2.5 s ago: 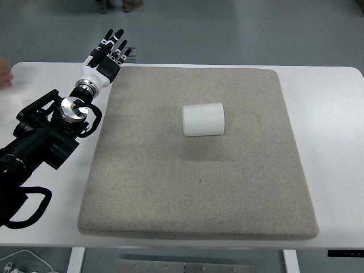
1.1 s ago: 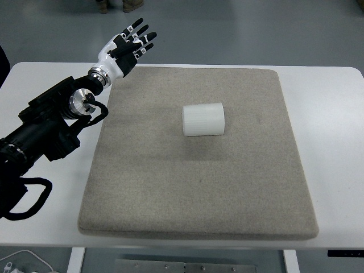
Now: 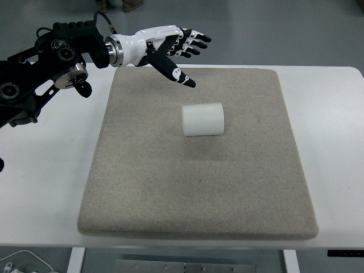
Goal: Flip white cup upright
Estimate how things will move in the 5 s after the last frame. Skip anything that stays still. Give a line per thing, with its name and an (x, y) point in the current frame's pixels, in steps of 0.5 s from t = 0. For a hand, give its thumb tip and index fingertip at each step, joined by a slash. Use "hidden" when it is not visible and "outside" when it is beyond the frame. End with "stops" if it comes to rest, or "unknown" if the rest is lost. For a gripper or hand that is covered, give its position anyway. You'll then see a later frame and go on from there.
white cup: (204, 119) (204, 119) (204, 119) (204, 119) (204, 119) (203, 120) (202, 121) (202, 123) (203, 118) (202, 90) (192, 48)
black and white robot hand: (195, 86)/(210, 40) (192, 104)/(211, 63) (191, 120)/(213, 82) (201, 128)/(221, 93) (209, 133)/(227, 99) (212, 137)/(230, 103) (212, 138)/(229, 106) (211, 139)/(228, 110) (212, 132)/(228, 105) (212, 98)/(224, 70) (198, 48)/(207, 21)

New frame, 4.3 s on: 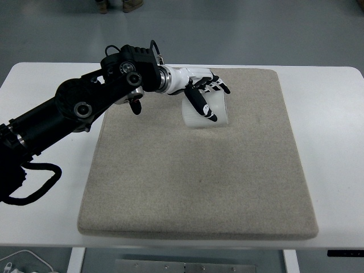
white cup: (205, 109) (198, 63) (182, 30) (155, 31) (145, 51) (139, 73) (137, 90) (144, 97) (149, 99) stops
black and white robot hand: (216, 121)/(229, 93) (206, 67)/(216, 38) (183, 24)/(188, 6) (153, 27)/(153, 0) (142, 50)/(142, 19) (138, 74)/(137, 43) (136, 91)/(135, 61) (144, 98)/(142, 69) (150, 100)/(148, 71) (151, 101)/(146, 68) (153, 100)/(146, 64)

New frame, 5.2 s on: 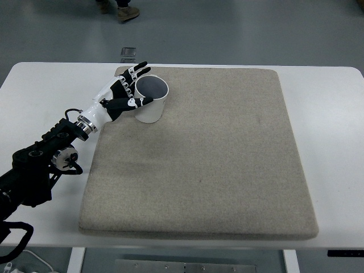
black and white robot hand: (153, 100)/(147, 63) (147, 102)/(141, 65) (140, 106)/(135, 70) (135, 109)/(131, 73) (131, 107)/(127, 70) (126, 91)/(119, 55) (122, 59)/(110, 24) (121, 23)/(103, 0) (122, 2)/(102, 0) (119, 16)/(106, 8) (116, 31)/(111, 19)

